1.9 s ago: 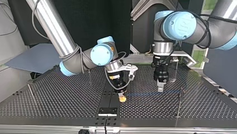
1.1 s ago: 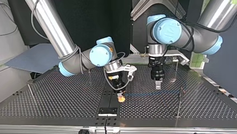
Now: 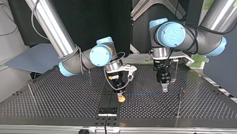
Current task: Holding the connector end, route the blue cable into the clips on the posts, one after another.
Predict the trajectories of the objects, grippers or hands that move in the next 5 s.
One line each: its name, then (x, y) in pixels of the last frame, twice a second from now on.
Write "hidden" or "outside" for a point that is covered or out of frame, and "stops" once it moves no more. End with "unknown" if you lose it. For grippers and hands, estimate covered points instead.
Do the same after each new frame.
blue cable with connector: (168, 92) (168, 92) (168, 92) (168, 92) (168, 92) (168, 92) (168, 91) (168, 89) (166, 87) (164, 86) (162, 85)
robot's left gripper: (163, 87) (163, 87) (162, 92) (163, 95) (163, 95) (163, 97) (160, 98) (152, 93) (146, 85) (141, 80) (137, 77)
robot's right gripper: (123, 96) (123, 96) (123, 96) (123, 96) (123, 95) (123, 95) (123, 93) (122, 85) (119, 81) (115, 76) (111, 70)

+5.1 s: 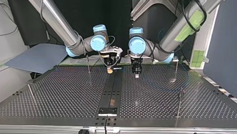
blue cable with connector: (161, 85) (160, 84) (158, 83) (157, 80) (154, 76) (151, 73) (149, 71) (148, 67) (146, 63) (143, 62) (139, 63)
robot's left gripper: (136, 76) (134, 72) (132, 70) (130, 65) (129, 60) (128, 55) (126, 53) (122, 48) (119, 45) (110, 44) (104, 43)
robot's right gripper: (111, 69) (110, 63) (109, 59) (108, 56) (104, 53) (101, 50) (98, 48) (94, 46) (91, 43) (86, 46) (80, 46)

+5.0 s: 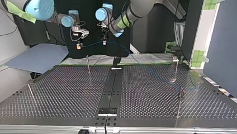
blue cable with connector: (139, 63) (136, 63) (136, 62) (136, 62) (135, 63) (134, 63) (133, 64) (132, 64) stops
robot's left gripper: (104, 43) (102, 44) (100, 47) (99, 47) (97, 51) (97, 51) (96, 49) (93, 51) (93, 53) (93, 55) (93, 56)
robot's right gripper: (80, 46) (78, 48) (76, 49) (75, 50) (75, 51) (71, 51) (71, 52) (70, 52) (68, 56) (68, 58) (69, 59)

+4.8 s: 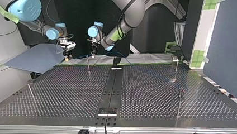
blue cable with connector: (131, 65) (131, 66) (132, 67) (132, 70) stops
robot's left gripper: (92, 56) (93, 57) (93, 59) (94, 61) (94, 61) (94, 61) (96, 63) (96, 64) (91, 59) (92, 58) (93, 61)
robot's right gripper: (69, 59) (69, 60) (70, 61) (71, 61) (71, 62) (71, 62) (69, 63) stops

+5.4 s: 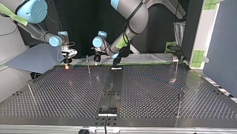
blue cable with connector: (131, 71) (131, 73) (130, 74) (130, 75) (130, 75) (131, 73) (131, 71) (131, 67) stops
robot's left gripper: (96, 63) (95, 68) (95, 68) (96, 69) (96, 68) (97, 67) (96, 66) (94, 64) (91, 66) (101, 60) (102, 50)

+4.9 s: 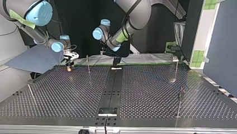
robot's left gripper: (102, 52) (101, 51) (96, 50) (94, 50) (93, 51) (92, 50) (90, 50) (90, 50) (91, 51) (91, 51) (92, 50)

